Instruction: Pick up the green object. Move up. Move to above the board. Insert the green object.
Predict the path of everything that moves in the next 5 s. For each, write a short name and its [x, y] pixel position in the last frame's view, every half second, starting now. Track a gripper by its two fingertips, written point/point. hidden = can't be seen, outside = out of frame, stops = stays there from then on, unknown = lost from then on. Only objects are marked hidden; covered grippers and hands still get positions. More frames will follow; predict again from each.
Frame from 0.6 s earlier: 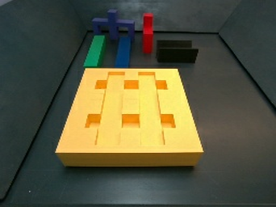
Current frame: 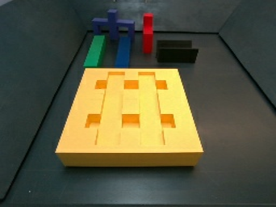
green rectangular block: [96, 54] [96, 54] [96, 54] [96, 54] [96, 54] [95, 54] [90, 54] [88, 54] [86, 54] [84, 52] hidden
white robot gripper: [115, 1]/[146, 2] [98, 20]/[129, 20] [82, 39]/[111, 39] [77, 49]/[105, 49] [78, 51]/[106, 52] [80, 53]/[105, 54] [85, 51]/[98, 53] [82, 52]/[97, 54] [80, 51]/[95, 54] [78, 49]/[93, 51] outside

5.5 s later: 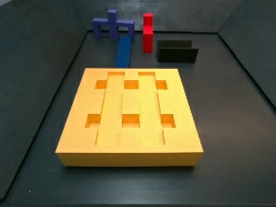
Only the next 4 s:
green rectangular block: hidden hidden hidden hidden [122, 23] [121, 60] [122, 85] [118, 96] [110, 101]
white robot gripper: outside outside outside outside [109, 15]/[141, 18] [109, 52]/[138, 55] [110, 78]/[137, 79] [107, 88]/[132, 91] [101, 92]/[125, 95]

